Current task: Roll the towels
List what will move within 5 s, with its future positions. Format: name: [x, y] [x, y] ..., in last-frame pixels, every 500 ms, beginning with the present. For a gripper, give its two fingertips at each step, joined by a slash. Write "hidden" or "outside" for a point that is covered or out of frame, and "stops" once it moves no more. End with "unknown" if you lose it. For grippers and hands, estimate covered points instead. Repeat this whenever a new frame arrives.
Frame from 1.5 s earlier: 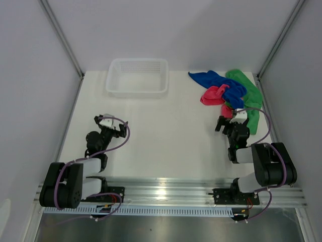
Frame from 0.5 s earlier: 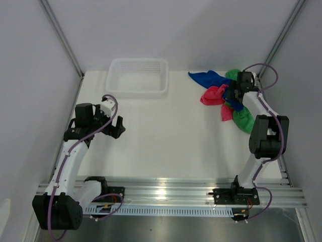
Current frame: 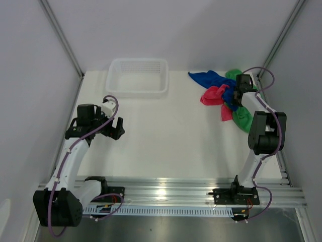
blue towel: [222, 87] [197, 90] [171, 94] [153, 108] [149, 142] [149, 144] [151, 145] [158, 135] [157, 136] [158, 132] [158, 131]
robot's left gripper: [111, 124]/[124, 131] [111, 125]/[124, 132] [108, 123]/[122, 130] [96, 118]/[113, 124] [118, 132]/[128, 144] [121, 150]/[127, 163] [123, 151]/[123, 151] [112, 131]/[112, 131] [118, 118]/[124, 124] [111, 120]/[122, 132] [116, 133]/[123, 146]
robot's right gripper: [238, 105]/[238, 105] [240, 72]/[240, 72] [197, 12]/[197, 12] [148, 69]/[148, 69] [196, 113]/[196, 113] [198, 112]/[198, 112] [202, 109]/[202, 109] [202, 127]/[202, 127] [194, 117]/[204, 118] [198, 124]/[208, 125] [193, 140]/[202, 142]

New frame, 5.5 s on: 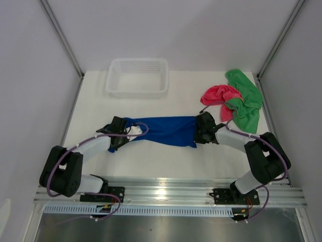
blue towel: [157, 131] [160, 139] [153, 140] [151, 141] [151, 141] [151, 141] [157, 140] [161, 132] [159, 106] [158, 103] [159, 121]
robot's left gripper: [117, 143]/[117, 143] [114, 133]/[114, 133] [112, 116]/[115, 119] [99, 111]/[113, 122] [104, 145]/[110, 155] [106, 140]/[109, 144] [106, 142]/[106, 142] [98, 132]/[98, 132] [98, 105]/[98, 105] [105, 123]/[105, 123] [106, 146]/[109, 153]
robot's right gripper: [195, 141]/[195, 141] [201, 145]/[201, 145] [203, 150]/[203, 150] [202, 149]/[202, 149] [200, 149]/[200, 149] [201, 149]/[201, 149] [205, 141]/[205, 141] [220, 126]/[220, 126] [210, 93]/[210, 93] [211, 117]/[211, 117] [209, 146]/[209, 147]

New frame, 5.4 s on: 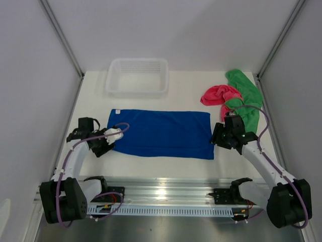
robot's left gripper: [102, 144]/[106, 152] [97, 143]/[105, 146] [103, 145]/[104, 146] [99, 140]/[106, 143] [90, 131]/[98, 138] [105, 139]/[107, 146] [108, 143]/[105, 150] [110, 148]/[108, 153] [108, 150]/[107, 153] [106, 147]/[106, 147] [107, 149]/[107, 149]
robot's right gripper: [210, 141]/[219, 144] [211, 149]/[218, 152] [210, 151]/[211, 151] [210, 148]/[215, 150] [208, 131]/[223, 133] [204, 122]/[217, 121] [199, 125]/[210, 121] [203, 127]/[213, 123] [205, 127]/[214, 124] [207, 143]/[216, 133] [208, 157]/[210, 151]

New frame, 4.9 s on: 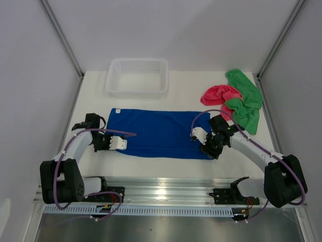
blue towel: [159, 134] [159, 134] [158, 134] [160, 141] [162, 144] [161, 137] [161, 135] stops
robot's left gripper: [107, 148]/[107, 148] [106, 149]/[106, 149] [104, 151]/[104, 151] [103, 156]/[103, 156] [103, 144]/[103, 144] [103, 124]/[103, 124] [106, 120]/[106, 120] [107, 119]/[107, 119] [107, 119]/[107, 119] [108, 120]/[108, 120] [101, 113]/[108, 117]
robot's right gripper: [209, 157]/[211, 150] [211, 159]/[212, 154] [212, 158]/[212, 158] [216, 166]/[216, 166] [217, 163]/[217, 163] [215, 144]/[215, 144] [216, 135]/[216, 135] [217, 131]/[217, 131] [216, 128]/[216, 128] [214, 127]/[217, 125] [210, 122]/[213, 121]

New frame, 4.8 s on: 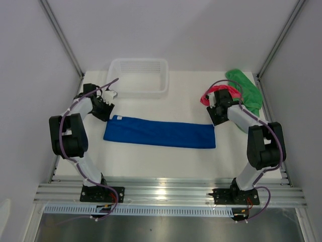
robot's left gripper: [104, 117]/[109, 120] [105, 112]/[110, 116] [104, 116]/[110, 119] [107, 118]/[111, 120] [109, 120]/[110, 121] [111, 120]/[111, 120] [111, 114]/[111, 114] [112, 112]/[112, 112] [113, 113]/[113, 113] [114, 111]/[116, 112] [111, 109]/[115, 111]
robot's right gripper: [214, 124]/[218, 122] [208, 127]/[210, 127] [211, 126]/[214, 126] [210, 127]/[213, 126] [210, 127]/[212, 127] [211, 127]/[211, 127] [212, 126]/[212, 126] [215, 126]/[215, 126] [215, 128]/[215, 128] [214, 128]/[217, 128] [217, 121]/[219, 121]

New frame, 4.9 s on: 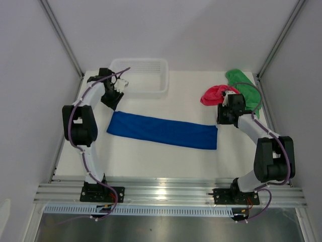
blue towel: [162, 131] [162, 131] [162, 131] [162, 131] [162, 131] [162, 131] [162, 131] [162, 131] [162, 131] [165, 132] [171, 132]
robot's left gripper: [111, 107]/[115, 110] [111, 129]/[115, 131] [110, 130]/[114, 132] [109, 131]/[114, 133] [108, 131]/[112, 133] [109, 131]/[114, 133] [110, 131]/[115, 133] stops
robot's right gripper: [217, 121]/[221, 121] [209, 133]/[210, 133] [210, 129]/[212, 129] [214, 132]/[221, 135] [213, 141]/[217, 145] [222, 144]/[222, 144] [222, 140]/[225, 143] [215, 141]/[219, 144] [215, 142]/[215, 142] [220, 142]/[220, 142] [228, 138]/[228, 138]

